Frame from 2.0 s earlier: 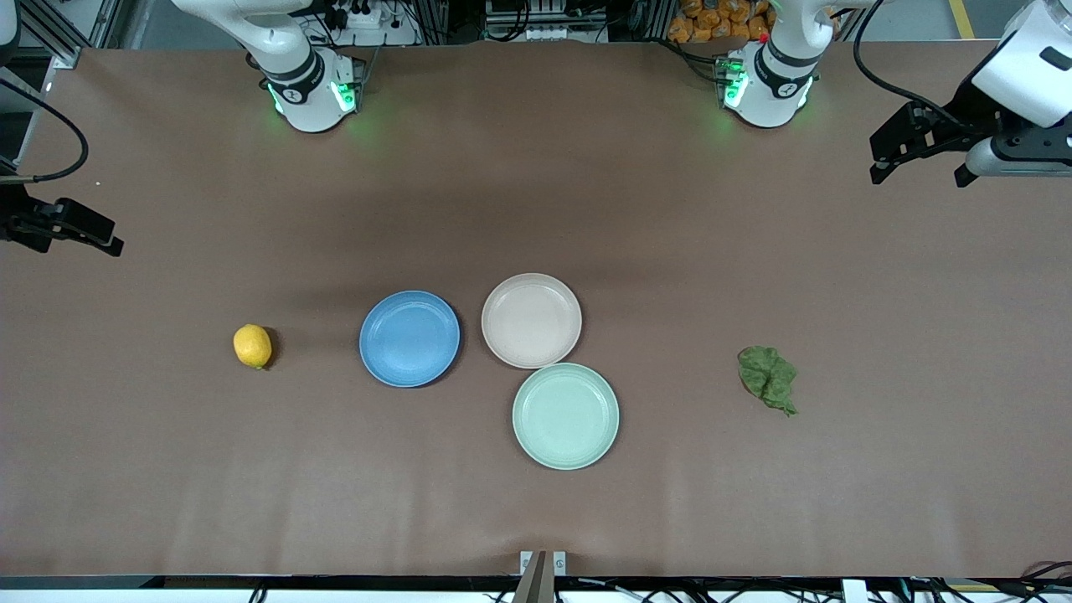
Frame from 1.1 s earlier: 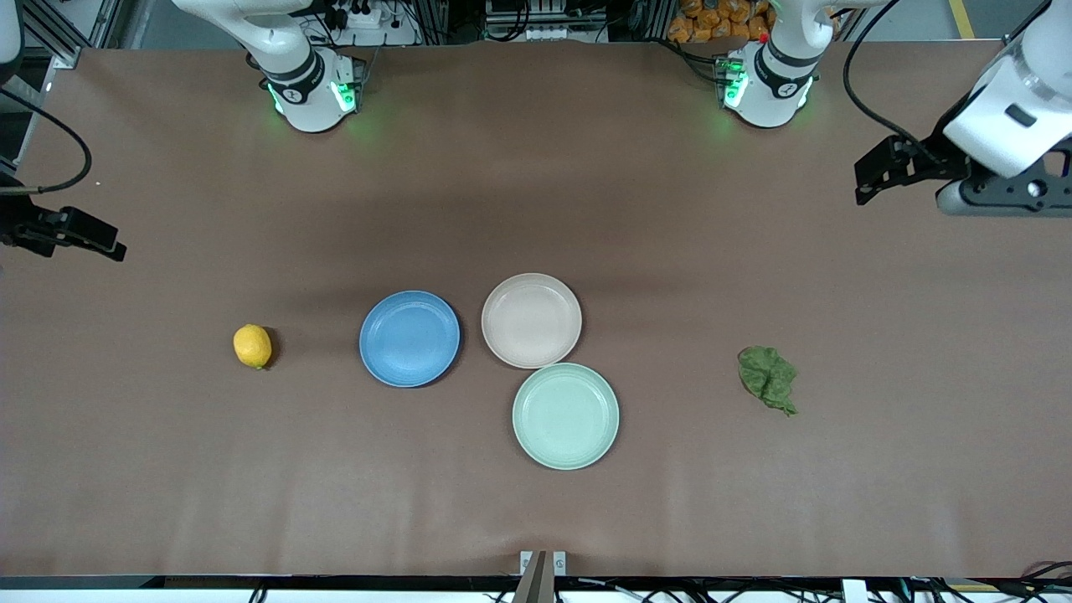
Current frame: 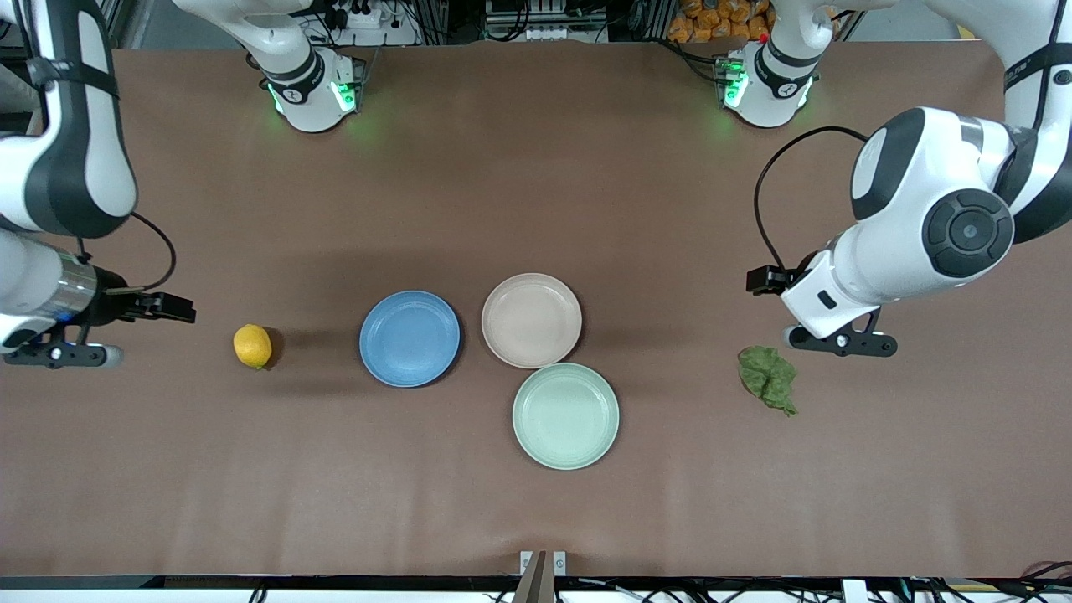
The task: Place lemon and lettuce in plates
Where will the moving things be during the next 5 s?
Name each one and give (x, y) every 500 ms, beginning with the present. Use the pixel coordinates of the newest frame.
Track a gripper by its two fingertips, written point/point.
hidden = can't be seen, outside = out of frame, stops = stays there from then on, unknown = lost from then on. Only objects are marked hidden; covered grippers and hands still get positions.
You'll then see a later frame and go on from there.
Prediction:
robot's left gripper: (757, 289)/(817, 295) (750, 306)/(809, 310) (744, 334)/(804, 342) (768, 361)/(824, 365) (771, 382)/(824, 383) (772, 390)/(821, 389) (765, 384)/(812, 383) (758, 382)/(803, 379) (748, 384)/(792, 379) (748, 384)/(778, 378) (761, 383)/(763, 383)
robot's right gripper: (135, 315)/(190, 316) (165, 330)/(216, 330) (190, 337)/(238, 337) (209, 342)/(254, 341) (220, 344)/(265, 342) (227, 345)/(271, 343) (234, 348)/(276, 345) (238, 348)/(280, 346) (248, 350)/(275, 348) stops

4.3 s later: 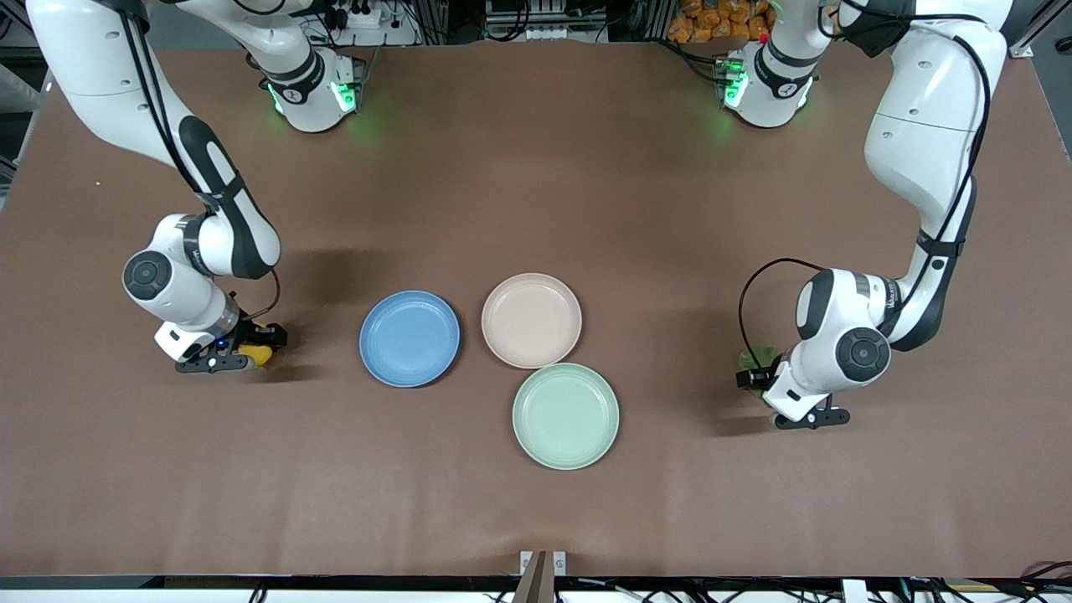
yellow lemon: (255, 347) (257, 348) (268, 348) (307, 348) (352, 342) (383, 340) (395, 343) stops
green lettuce leaf: (769, 379) (770, 378) (774, 378) (753, 368) (702, 345) (639, 320) hidden hidden (538, 310) stops
robot's left gripper: (746, 383)/(790, 378) (756, 384)/(770, 381) (768, 385)/(770, 385) (758, 377)/(760, 377) (704, 353)/(706, 353) (638, 324)/(640, 323) (582, 302)/(584, 301) (547, 292)/(553, 289) (539, 304)/(567, 294) (572, 341)/(616, 324) (606, 361)/(655, 350)
robot's right gripper: (249, 350)/(275, 348) (253, 349)/(279, 346) (262, 351)/(288, 348) (301, 353)/(327, 349) (345, 344)/(372, 341) (378, 340)/(404, 337) (388, 345)/(414, 342) (379, 347)/(421, 342) (369, 346)/(413, 341) (319, 349)/(369, 344) (258, 354)/(313, 353)

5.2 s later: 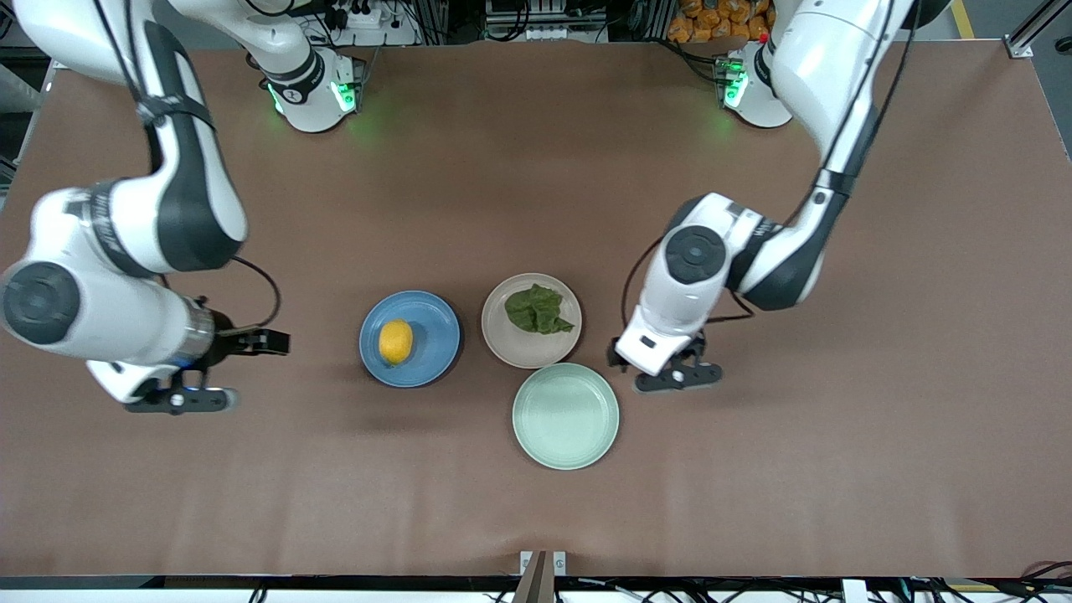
robot's left gripper: (623, 367)/(673, 361) (752, 375)/(809, 383) (785, 353)/(839, 350) (766, 310)/(818, 303) (785, 279)/(840, 275) (784, 265)/(841, 261) (818, 261)/(876, 255) (854, 259)/(920, 255) (862, 225)/(932, 228) (873, 208)/(947, 211) (886, 204)/(962, 207)
robot's right gripper: (227, 350)/(283, 349) (147, 329)/(209, 331) (117, 268)/(180, 270) (109, 248)/(173, 250) (78, 245)/(143, 248) stops

